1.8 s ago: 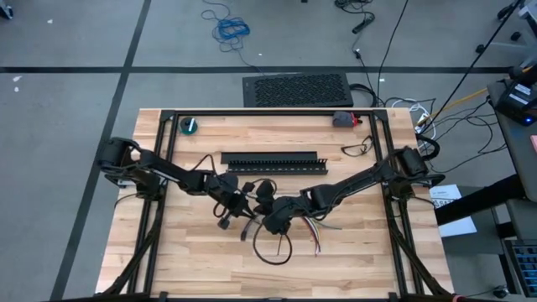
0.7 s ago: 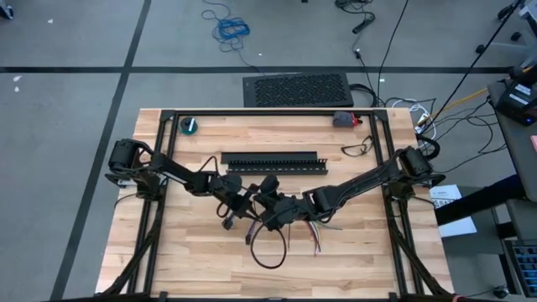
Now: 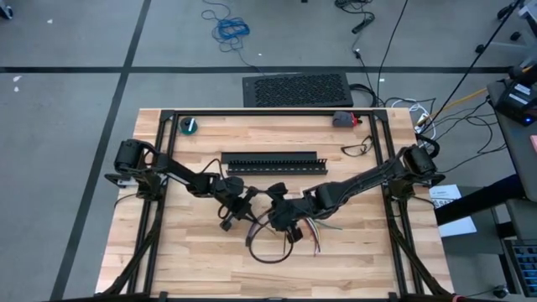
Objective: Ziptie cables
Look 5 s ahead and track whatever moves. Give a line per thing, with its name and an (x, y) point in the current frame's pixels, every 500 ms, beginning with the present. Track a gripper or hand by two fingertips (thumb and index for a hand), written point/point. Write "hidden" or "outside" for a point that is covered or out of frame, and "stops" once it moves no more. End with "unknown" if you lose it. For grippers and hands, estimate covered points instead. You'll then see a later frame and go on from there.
passerby's hand: outside outside outside outside (16, 243)/(13, 253) (25, 78)/(23, 84) (34, 15)/(39, 17) outside outside outside outside
robot's left gripper: (254, 222)/(254, 222) (252, 226)/(251, 227) (254, 226)/(254, 226) (257, 224)/(257, 224) (257, 223)/(257, 224) (256, 224)/(256, 224) (258, 225)/(257, 226) (259, 222)/(257, 225) (249, 211)/(248, 216) (250, 220)/(251, 225) (253, 218)/(255, 226)
robot's right gripper: (272, 223)/(269, 214) (270, 220)/(267, 210) (257, 227)/(255, 221) (256, 227)/(254, 223) (254, 219)/(254, 219) (251, 214)/(251, 214) (251, 210)/(251, 210) (255, 202)/(255, 201) (283, 190)/(286, 177) (300, 209)/(304, 196) (297, 214)/(301, 202)

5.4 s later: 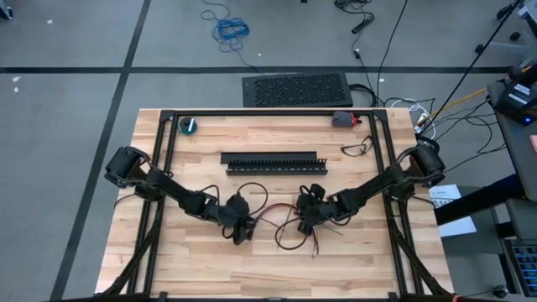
multicolored wire bundle with zip ties: (287, 217) (288, 221) (290, 220) (293, 217) (295, 210) (288, 211) (280, 210) (271, 205) (270, 196) (274, 183) (279, 171)
robot's left gripper: (254, 223)/(255, 228) (256, 223)/(259, 233) (256, 224)/(259, 234) (254, 225)/(257, 232) (259, 223)/(260, 228) (252, 216)/(254, 223) (243, 214)/(247, 225) (235, 208)/(239, 215) (233, 208)/(234, 209) (239, 175)/(240, 176) (257, 164)/(257, 165)
robot's right gripper: (297, 213)/(299, 208) (298, 212)/(299, 210) (299, 211)/(299, 210) (302, 206)/(302, 205) (303, 196)/(303, 196) (293, 201)/(293, 201) (277, 198)/(277, 198) (271, 194)/(271, 194) (277, 194)/(277, 194) (290, 173)/(290, 173) (304, 167)/(304, 166)

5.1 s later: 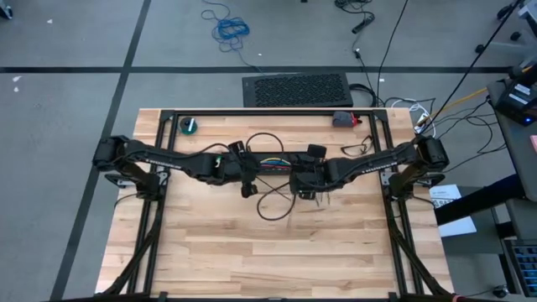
robot's left gripper: (256, 163)/(257, 165) (255, 161)/(255, 163) (261, 157)/(262, 158) (262, 156)/(262, 158) (247, 156)/(247, 157) (245, 167)/(245, 168) (252, 163)/(252, 165) (250, 161)/(250, 162) (247, 165)/(247, 166) (249, 165)/(249, 166) (249, 165)/(249, 171)
robot's right gripper: (304, 168)/(304, 167) (309, 184)/(315, 173) (299, 186)/(307, 174) (278, 182)/(285, 171) (287, 178)/(287, 178) (303, 172)/(303, 172) (313, 162)/(313, 162) (310, 163)/(310, 163) (307, 166)/(307, 166) (307, 169)/(307, 169) (306, 174)/(306, 170)

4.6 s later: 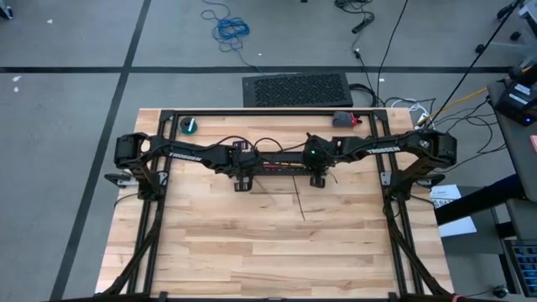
multicolored wire bundle with zip ties: (282, 168) (282, 171) (282, 174) (280, 180) (277, 184) (275, 182) (273, 181) (274, 181) stops
black slotted cable duct: (277, 168) (276, 171) (276, 174) (274, 180) (272, 184) stops
robot's left gripper: (249, 164)/(249, 167) (248, 165)/(248, 171) (243, 169)/(243, 174) (254, 173)/(254, 177) (250, 166)/(250, 171) (226, 168)/(227, 172) (234, 177)/(234, 182) (233, 166)/(235, 176) (240, 167)/(240, 176) (243, 172)/(243, 176) (242, 173)/(242, 174)
robot's right gripper: (307, 169)/(307, 169) (307, 175)/(307, 171) (308, 177)/(308, 176) (302, 188)/(302, 183) (306, 187)/(305, 179) (301, 173)/(303, 167) (286, 194)/(287, 189) (264, 199)/(265, 194) (252, 175)/(253, 170) stops

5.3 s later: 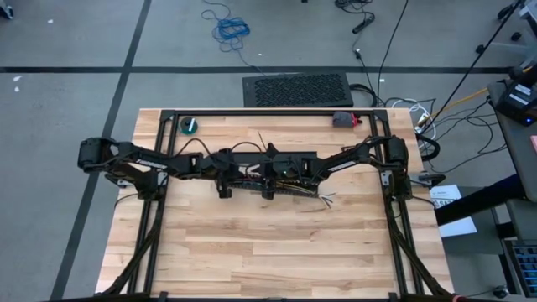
robot's left gripper: (242, 178)/(242, 178) (247, 185)/(247, 185) (247, 187)/(247, 187) (247, 188)/(247, 188) (248, 186)/(248, 189) (249, 187)/(249, 191) (249, 185)/(250, 190) (249, 183)/(250, 188) (271, 194)/(271, 200) (287, 183)/(287, 191) (286, 176)/(287, 184)
robot's right gripper: (250, 176)/(251, 171) (251, 177)/(252, 172) (250, 174)/(250, 174) (246, 175)/(246, 175) (247, 175)/(247, 169) (248, 170)/(250, 158) (276, 177)/(279, 166) (288, 192)/(293, 181) (310, 183)/(317, 173) (306, 201)/(310, 191) (299, 188)/(301, 181)

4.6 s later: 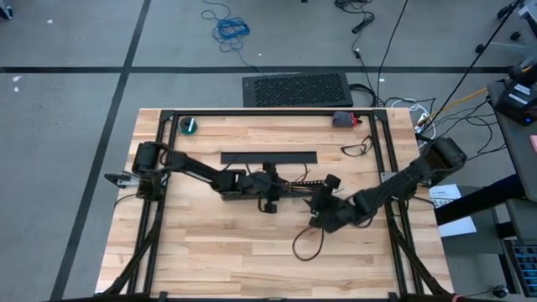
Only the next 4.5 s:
robot's left gripper: (288, 182)/(288, 190) (286, 176)/(287, 184) (290, 180)/(290, 186) (292, 180)/(292, 187) (292, 183)/(292, 185) (289, 189)/(289, 189) (288, 195)/(288, 195) stops
robot's right gripper: (304, 199)/(307, 190) (298, 187)/(300, 180) (294, 184)/(295, 177) (291, 183)/(292, 178) (292, 181)/(292, 181) (293, 179)/(293, 179) (291, 179)/(291, 179) (294, 182)/(294, 182) stops

